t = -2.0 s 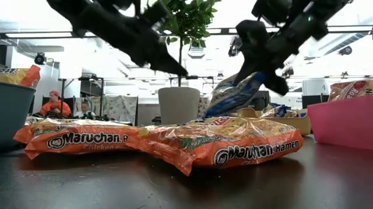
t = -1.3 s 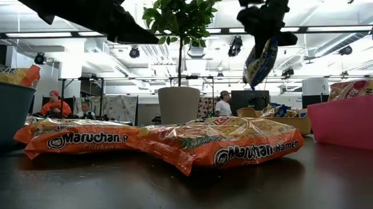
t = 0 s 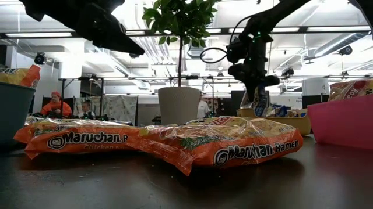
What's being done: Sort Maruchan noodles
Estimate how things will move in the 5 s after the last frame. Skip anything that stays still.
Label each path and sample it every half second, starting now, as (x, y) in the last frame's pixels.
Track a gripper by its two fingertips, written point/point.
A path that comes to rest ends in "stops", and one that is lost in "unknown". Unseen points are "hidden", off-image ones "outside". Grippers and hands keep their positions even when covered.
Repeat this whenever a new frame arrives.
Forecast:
blue ramen packet: (256, 103) (252, 106) (249, 108) stops
left gripper: (145, 52)/(143, 53) (145, 52)/(143, 53) (145, 52)/(143, 53) (145, 52)/(143, 53) (144, 52)/(143, 54) (143, 53)/(142, 55) (138, 61)/(136, 63) (133, 69)/(131, 71) (135, 83)/(133, 84) (136, 107)/(124, 105) (134, 121)/(118, 118)
right gripper: (251, 102)/(255, 102) (245, 105)/(255, 104) (241, 106)/(256, 106) (240, 103)/(255, 104) (239, 80)/(248, 85) (237, 59)/(241, 69) (243, 56)/(246, 61) (249, 52)/(251, 54) (257, 44)/(259, 46) (259, 44)/(261, 47) (259, 46)/(261, 49)

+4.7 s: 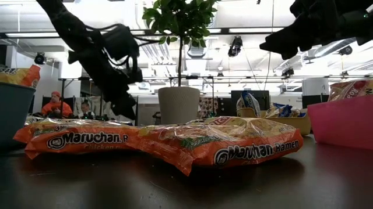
blue ramen packet: hidden hidden hidden hidden hidden (121, 128) (151, 118) (171, 111) (180, 116) (178, 129) (178, 129)
left gripper: (135, 118)/(118, 114) (134, 124)/(118, 120) (134, 130)/(118, 127) (131, 133)/(118, 130) (128, 133)/(122, 131) (133, 129)/(130, 128) (167, 104)/(165, 104) (183, 87)/(181, 88) (185, 82)/(181, 85) (172, 93)/(168, 96) (165, 101)/(162, 103)
right gripper: (259, 46)/(261, 48) (259, 46)/(261, 49) (259, 47)/(261, 49) (259, 47)/(261, 49) (260, 47)/(262, 49) (260, 47)/(262, 49) (260, 47)/(262, 49) (260, 47)/(262, 50) (263, 47)/(262, 52) (268, 50)/(264, 62) (260, 54)/(259, 69)

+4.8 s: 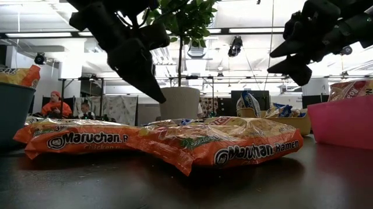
blue ramen packet: (178, 129) (178, 129) (178, 129) (178, 129) (178, 129) (185, 127) (190, 125) (191, 124) (189, 123) (187, 118) (200, 99)
left gripper: (165, 100)/(162, 103) (164, 102)/(161, 104) (163, 104)/(160, 106) (165, 102)/(162, 104) (164, 113)/(162, 116) (159, 131)/(156, 132) (156, 137)/(153, 138) (156, 137)/(153, 138) (156, 136)/(153, 137) (156, 131)/(153, 133) (156, 96)/(154, 98)
right gripper: (270, 55)/(268, 71) (244, 52)/(245, 67) (219, 49)/(223, 64) (203, 80)/(210, 91) (199, 111)/(207, 120) (195, 115)/(205, 130) (191, 111)/(199, 129) (188, 112)/(191, 128) (184, 115)/(188, 126) (182, 113)/(186, 119) (198, 87)/(202, 90)

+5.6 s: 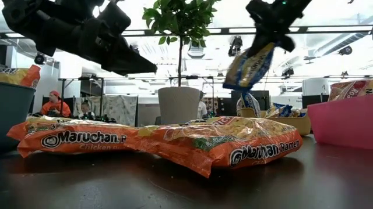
blue ramen packet: (251, 68) (273, 78) (272, 89) (265, 100) (262, 110) (265, 111) (268, 111) stops
left gripper: (157, 69)/(155, 71) (158, 69)/(156, 72) (159, 67)/(157, 70) (160, 64)/(158, 67) (162, 61)/(160, 63) (162, 61)/(160, 63) (162, 61)/(160, 63) (162, 61)/(160, 63) (162, 61)/(160, 63) (163, 61)/(161, 65) (152, 61)/(139, 63)
right gripper: (247, 56)/(252, 59) (268, 69)/(272, 70) (267, 84)/(271, 84) (261, 98)/(265, 98) (257, 111)/(261, 111) (257, 105)/(261, 105) (262, 108)/(266, 106) (261, 101)/(269, 100) (263, 100)/(269, 99) (265, 89)/(268, 88) (265, 75)/(267, 76)

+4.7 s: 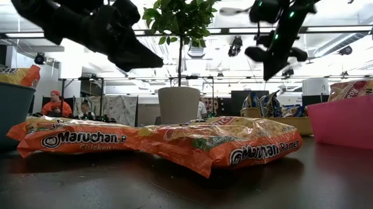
orange chicken ramen packet: (76, 137) (76, 137) (76, 137) (76, 137) (76, 137) (78, 135) (96, 134) (128, 133) (146, 132) (163, 132) (174, 131)
left gripper: (163, 62)/(161, 66) (144, 60)/(124, 61) (131, 66)/(105, 68) (107, 111)/(102, 106) (103, 124)/(98, 120) (104, 130)/(99, 126) (127, 120)/(124, 119) (159, 105)/(156, 105) (159, 106)/(156, 106) (159, 106)/(156, 107) (154, 112)/(150, 114)
right gripper: (265, 81)/(267, 80) (265, 72)/(267, 73) (262, 65)/(265, 66) (260, 57)/(263, 58) (260, 59)/(263, 61) (259, 63)/(262, 65) (259, 64)/(262, 66) (253, 64)/(256, 66) (239, 66)/(242, 68) (225, 67)/(228, 70) (210, 75)/(213, 78)

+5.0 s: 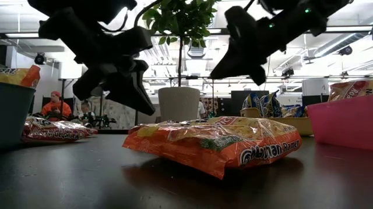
orange chicken ramen packet: (174, 131) (174, 131) (174, 131) (183, 129) (186, 128) (186, 124) (180, 114) (181, 89) (180, 67) stops
left gripper: (154, 112)/(150, 114) (151, 118)/(148, 120) (155, 116)/(153, 118) (153, 125)/(150, 126) (155, 127)/(152, 128) (155, 126)/(153, 128) (155, 104)/(153, 105) (155, 51)/(154, 56) (158, 26)/(156, 35) (165, 41)/(154, 47) (169, 54)/(166, 56)
right gripper: (210, 75)/(213, 78) (206, 84)/(210, 87) (196, 95)/(208, 107) (180, 106)/(198, 119) (176, 117)/(197, 127) (173, 118)/(189, 126) (173, 107)/(182, 113) (180, 79)/(186, 84) (183, 55)/(188, 61) (183, 59)/(188, 64) (182, 59)/(187, 63)

